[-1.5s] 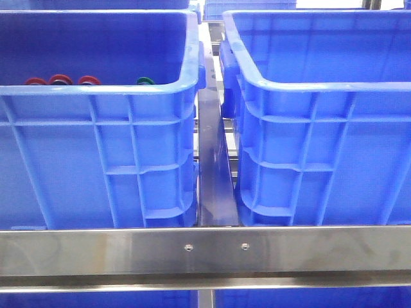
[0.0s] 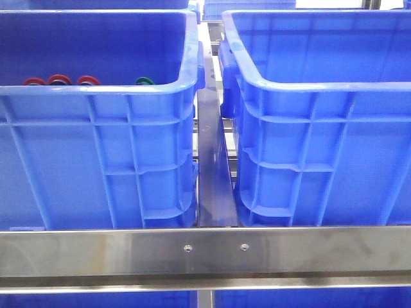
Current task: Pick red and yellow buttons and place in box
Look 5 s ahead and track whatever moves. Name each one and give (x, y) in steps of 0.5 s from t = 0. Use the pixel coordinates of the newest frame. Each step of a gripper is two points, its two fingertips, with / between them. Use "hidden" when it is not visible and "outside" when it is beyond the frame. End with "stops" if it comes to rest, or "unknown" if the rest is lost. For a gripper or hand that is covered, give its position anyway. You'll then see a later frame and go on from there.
yellow push button: hidden hidden hidden hidden hidden hidden hidden hidden (148, 1) (259, 23) (307, 58)

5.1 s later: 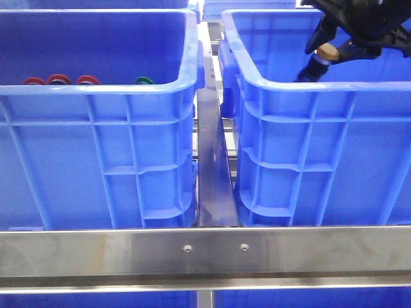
left gripper: outside outside outside outside outside outside outside (25, 47)/(0, 54) (29, 72)/(0, 79) (32, 78)/(2, 85) (34, 86)/(6, 91)
right gripper: (307, 53)/(332, 62) (301, 38)/(343, 57) outside outside outside outside outside outside outside outside outside

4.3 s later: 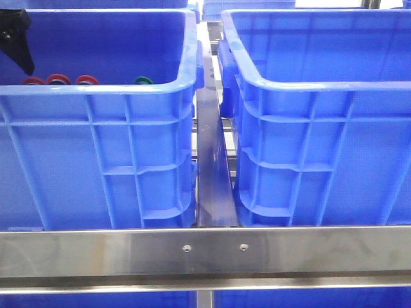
red push button: (34, 85) hidden hidden hidden (27, 47) (34, 10) hidden (62, 2) (77, 0) hidden hidden
left gripper: (31, 75)/(0, 82) (33, 83)/(5, 88) (36, 91)/(9, 94) (40, 84)/(16, 86) (48, 39)/(19, 40) (48, 0)/(22, 0) outside outside outside outside outside

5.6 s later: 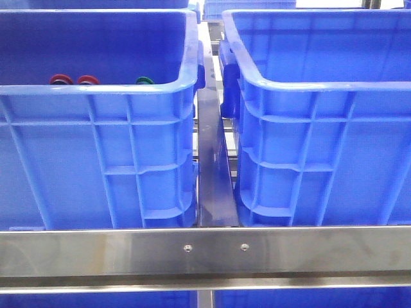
red push button: hidden hidden hidden (365, 21) (352, 46) hidden hidden hidden hidden hidden hidden
right gripper: outside outside outside (351, 33)/(369, 44) (339, 57)/(357, 66) outside outside outside outside outside outside

